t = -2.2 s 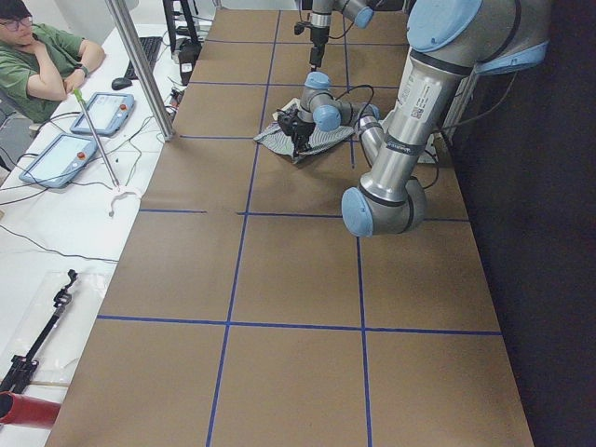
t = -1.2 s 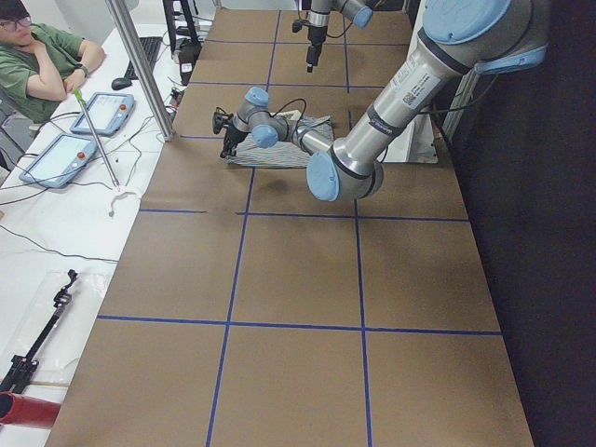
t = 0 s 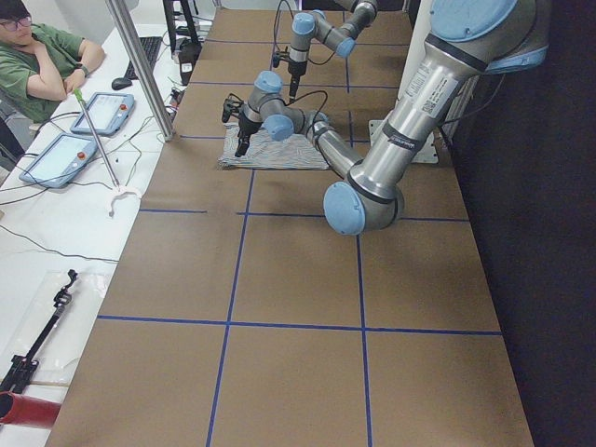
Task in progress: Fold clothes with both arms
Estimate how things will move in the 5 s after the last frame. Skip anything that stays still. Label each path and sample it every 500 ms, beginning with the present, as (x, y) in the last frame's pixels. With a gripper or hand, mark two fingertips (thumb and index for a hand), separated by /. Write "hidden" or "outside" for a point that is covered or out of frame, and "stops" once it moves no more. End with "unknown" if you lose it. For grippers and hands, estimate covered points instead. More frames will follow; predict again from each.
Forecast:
hand on the left: (21, 47)/(32, 36) (21, 47)/(32, 36) (20, 47)/(31, 36) (18, 47)/(29, 36) (33, 48)/(43, 41) (51, 50)/(61, 47) (58, 56)/(68, 56) (65, 63)/(75, 65) (71, 67)/(80, 72) stops
hand on the right: (65, 82)/(67, 91) (65, 82)/(67, 91) (65, 82)/(67, 91) (64, 83)/(66, 92) (52, 63)/(51, 73) (38, 42)/(35, 51) (36, 37)/(32, 41) (33, 32)/(28, 31) (32, 29)/(26, 24) stops
robot's left gripper: (236, 157)/(239, 139) (260, 150)/(263, 132) (266, 150)/(268, 132) (266, 153)/(269, 135) (267, 153)/(270, 135) (272, 153)/(274, 135) stops
robot's right gripper: (292, 103)/(295, 93) (304, 123)/(303, 109) (313, 131)/(310, 116) (314, 128)/(310, 112) (311, 120)/(307, 104) (313, 109)/(308, 93) (309, 119)/(303, 104) (310, 125)/(304, 110) (311, 125)/(305, 110) (306, 121)/(301, 105) (304, 106)/(299, 91)

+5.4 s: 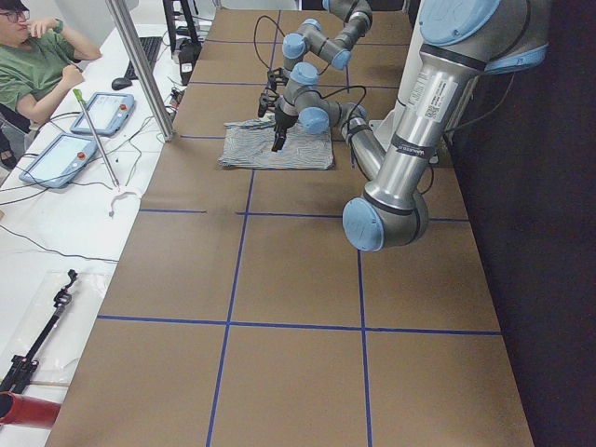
hand on the left: (71, 67)/(80, 72) (71, 67)/(80, 72) (71, 67)/(80, 72) (71, 67)/(80, 72) (71, 67)/(80, 72) (71, 67)/(80, 72) (71, 67)/(80, 72) (71, 67)/(80, 72) (69, 69)/(78, 74) (66, 73)/(75, 77) (63, 77)/(73, 80)
hand on the right: (32, 28)/(26, 24) (32, 28)/(26, 24) (32, 28)/(25, 23) (32, 28)/(25, 23) (32, 28)/(25, 23) (32, 28)/(25, 23) (38, 26)/(32, 21) (50, 23)/(46, 18) (58, 34)/(55, 31) (62, 56)/(60, 59) (65, 77)/(65, 86)
robot's left gripper: (274, 151)/(276, 133) (274, 149)/(276, 131) (274, 149)/(276, 131) (274, 148)/(276, 130) (274, 148)/(276, 130) (284, 154)/(283, 135) (329, 160)/(319, 146) (335, 162)/(325, 151) (335, 163)/(325, 152) (333, 163)/(324, 152) (329, 162)/(325, 157)
robot's right gripper: (295, 111)/(290, 96) (284, 126)/(279, 111) (282, 125)/(277, 110) (275, 106)/(270, 92) (267, 104)/(262, 89) (263, 108)/(260, 95) (279, 97)/(279, 86) stops

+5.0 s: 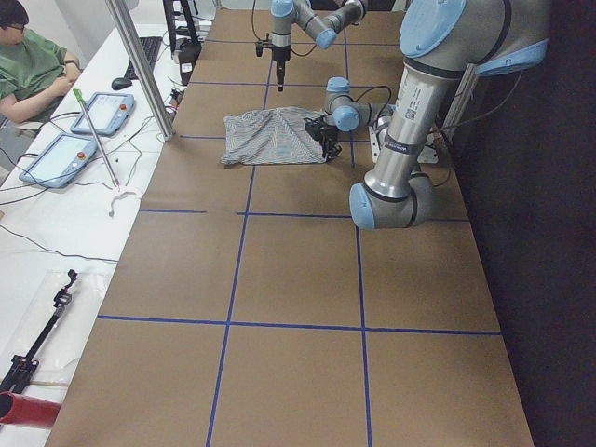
striped shirt: (277, 137) (277, 137) (277, 138) (277, 139) (277, 139) (278, 140) (278, 140) (278, 140) (280, 140) (285, 140) (293, 141)
robot's left gripper: (329, 162)/(325, 157) (327, 158)/(326, 157) (329, 154)/(328, 153) (330, 154)/(330, 154) (330, 156)/(330, 155) (330, 155)/(330, 155) (330, 155)/(330, 155) (330, 155)/(330, 155) (331, 155)/(330, 155) (341, 154)/(341, 154) (357, 147)/(357, 147)
robot's right gripper: (281, 93)/(281, 83) (281, 92)/(281, 82) (288, 98)/(292, 89) (307, 116)/(318, 107) (322, 129)/(334, 120) (319, 129)/(332, 120) (318, 130)/(330, 121) (323, 127)/(327, 124) (325, 125)/(325, 124) (330, 123)/(331, 123) (348, 120)/(348, 120)

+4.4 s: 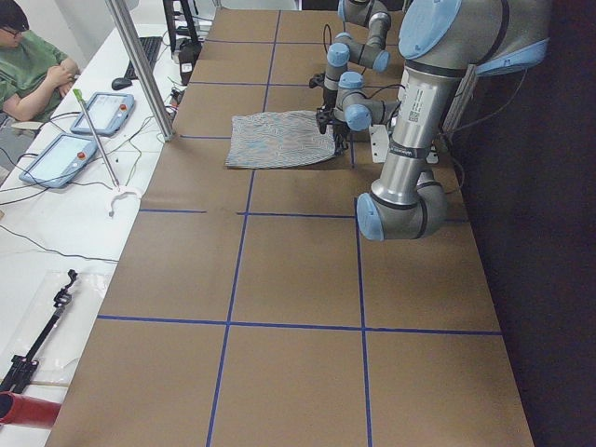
striped shirt: (283, 140) (291, 141) (298, 143) (292, 143) (285, 143) (277, 143) stops
hand on the left: (60, 68)/(72, 75) (60, 68)/(72, 75) (60, 68)/(72, 75) (63, 70)/(75, 75) (63, 69)/(75, 74) (62, 68)/(75, 74) (60, 66)/(73, 72) (57, 63)/(69, 69) (54, 60)/(65, 66) (51, 57)/(60, 61) (48, 57)/(54, 53)
hand on the right: (63, 74)/(65, 84) (63, 74)/(65, 84) (63, 73)/(65, 84) (65, 72)/(68, 81) (65, 70)/(69, 77) (65, 67)/(71, 74) (63, 67)/(69, 74) (60, 69)/(62, 78) (56, 71)/(56, 82) (53, 69)/(52, 77) (52, 63)/(50, 61)
robot's left gripper: (337, 155)/(337, 154) (356, 148)/(356, 148) (348, 144)/(348, 144) (319, 149)/(318, 149) (304, 153)/(303, 152) (279, 157)/(279, 156) (254, 171)/(252, 164) (247, 175)/(243, 157) (250, 168)/(247, 150) (239, 171)/(238, 152) (237, 174)/(237, 156)
robot's right gripper: (328, 123)/(329, 123) (346, 121)/(346, 120) (342, 119)/(342, 119) (315, 118)/(315, 118) (297, 124)/(297, 124) (276, 126)/(276, 126) (251, 126)/(254, 124) (236, 118)/(247, 110) (245, 117)/(253, 107) (269, 136)/(270, 122) (267, 149)/(266, 134)

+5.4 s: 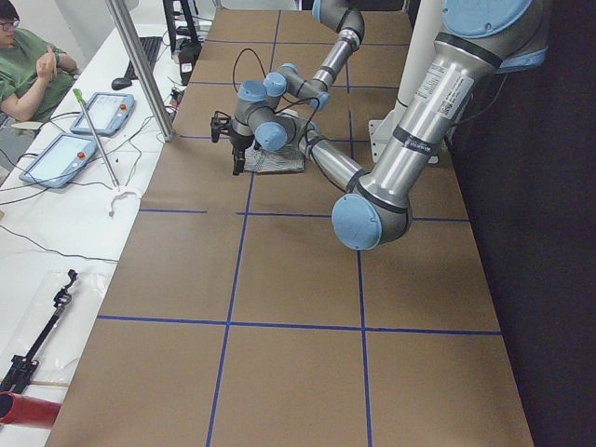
reacher stick with green handle: (102, 152) (102, 152) (102, 152) (102, 152) (102, 152) (102, 152) (101, 151) (97, 149) (48, 80) (16, 36) (14, 40)
hand on the left: (46, 56)/(50, 47) (42, 40)/(43, 31) (38, 23)/(35, 15) (37, 24)/(35, 18) (47, 71)/(60, 74) (65, 83)/(73, 90) (72, 90)/(78, 98) (68, 90)/(73, 97) (46, 74)/(53, 74) (29, 61)/(37, 58) (20, 57)/(29, 54)
hand on the right: (50, 58)/(49, 48) (51, 52)/(49, 43) (52, 46)/(49, 37) (53, 43)/(51, 37) (54, 51)/(55, 53) (52, 60)/(55, 67) (56, 67)/(61, 75) (67, 69)/(73, 77) (71, 73)/(78, 78) stops
robot's left gripper: (236, 175)/(235, 156) (235, 175)/(235, 157) (223, 180)/(226, 161) (194, 222)/(208, 200) (201, 278)/(220, 253) (223, 309)/(240, 281) (240, 319)/(252, 288) (245, 320)/(258, 289) (248, 321)/(259, 290) stops
robot's right gripper: (257, 150)/(255, 135) (237, 140)/(237, 125) (229, 97)/(228, 84) (245, 35)/(242, 25) (275, 6)/outside (288, 6)/outside (291, 9)/(290, 2) stops

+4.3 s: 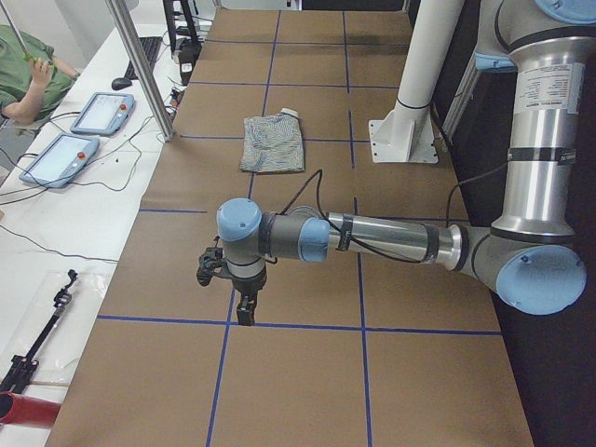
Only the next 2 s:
reacher stick with green handle: (17, 34) (15, 38) (12, 43) (10, 47) (13, 48)
hand on the left: (33, 63)/(41, 60) (24, 59)/(33, 56) (15, 55)/(25, 52) (6, 50)/(17, 49) (6, 49)/(17, 47)

